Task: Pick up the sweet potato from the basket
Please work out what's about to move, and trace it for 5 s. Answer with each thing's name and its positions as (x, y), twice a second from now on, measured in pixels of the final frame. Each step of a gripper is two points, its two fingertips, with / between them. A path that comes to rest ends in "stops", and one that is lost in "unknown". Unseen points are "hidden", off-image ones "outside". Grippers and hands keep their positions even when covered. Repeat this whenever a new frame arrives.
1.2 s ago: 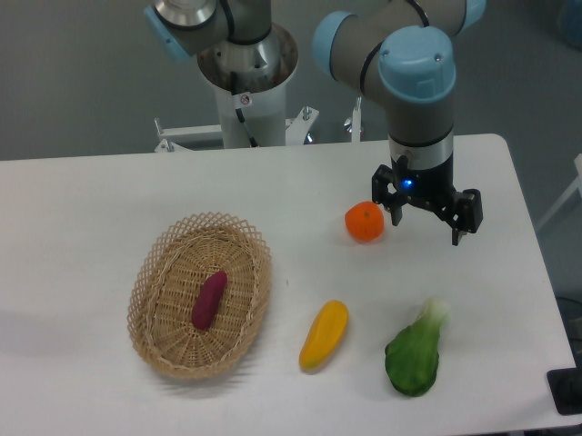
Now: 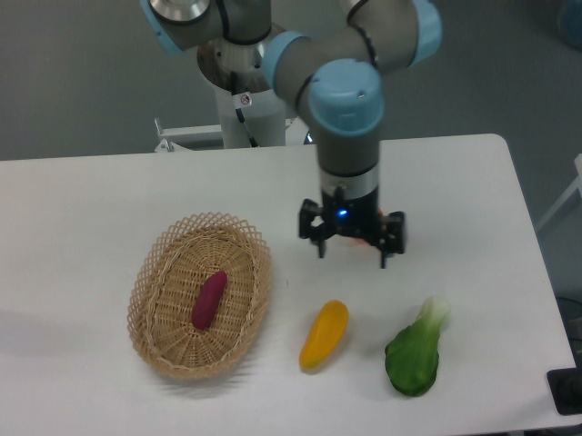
purple sweet potato: (209, 300) (209, 300) (209, 300) (209, 300) (210, 300) (211, 300) (217, 306) (279, 303) (373, 285) (426, 266) (430, 264)
gripper: (384, 263)/(327, 253) (286, 268)/(236, 257) (225, 297)/(179, 281) (223, 304)/(179, 288) (225, 308)/(182, 292) (216, 306)/(200, 300) (214, 307)/(202, 302) (276, 309)/(263, 304) (398, 282)/(383, 278) (438, 267)/(423, 263) (439, 267)/(424, 263)

